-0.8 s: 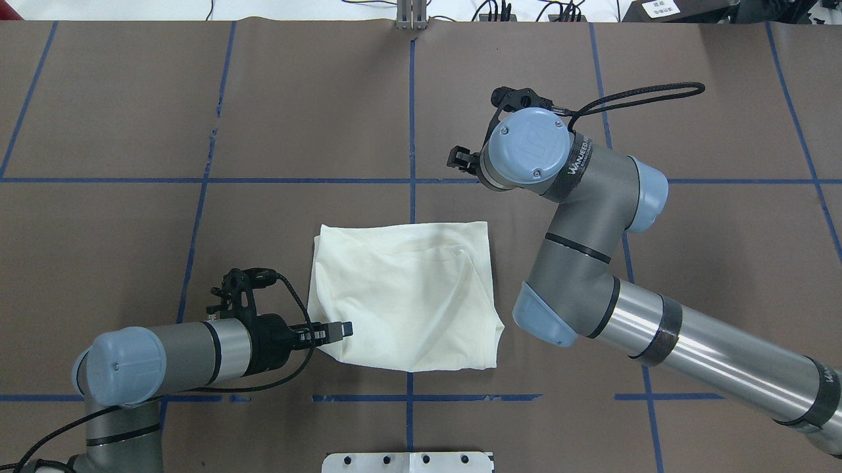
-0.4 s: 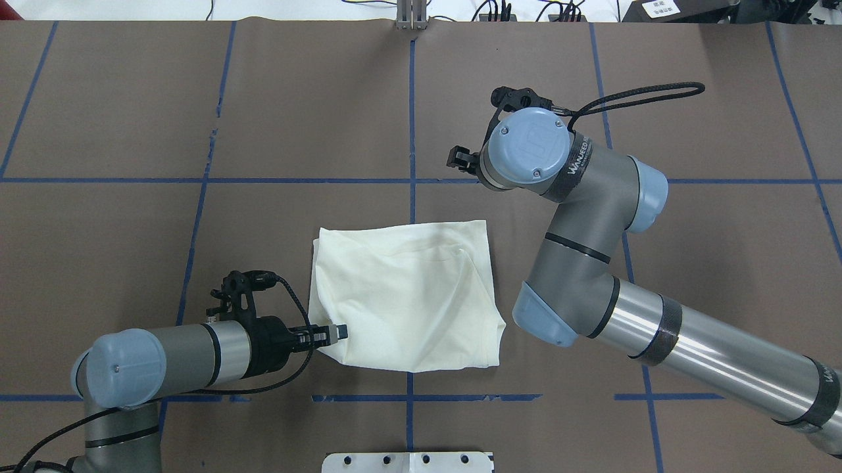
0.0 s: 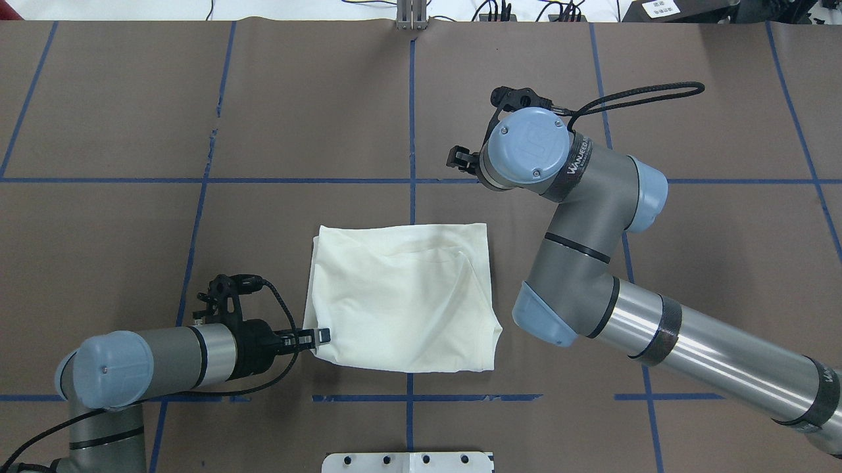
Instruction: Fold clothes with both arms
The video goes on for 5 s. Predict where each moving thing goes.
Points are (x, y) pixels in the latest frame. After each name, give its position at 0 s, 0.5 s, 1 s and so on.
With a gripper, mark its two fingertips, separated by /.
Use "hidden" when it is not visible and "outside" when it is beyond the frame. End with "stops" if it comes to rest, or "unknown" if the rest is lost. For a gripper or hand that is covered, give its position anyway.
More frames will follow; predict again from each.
folded white cloth: (403, 298) (397, 301) (390, 302) (385, 303) stops
robot's left gripper: (327, 334)/(328, 334) (318, 332)/(319, 332) (311, 329)/(312, 329) (286, 312)/(312, 308) (257, 276)/(296, 269) (206, 242)/(257, 242) (76, 176)/(133, 194) outside outside outside outside
robot's right gripper: (465, 167)/(513, 181) (465, 167)/(513, 181) (465, 167)/(513, 181) (465, 168)/(513, 182) (476, 169)/(526, 179) (552, 160)/(606, 161) (690, 140)/(749, 129) outside outside outside outside

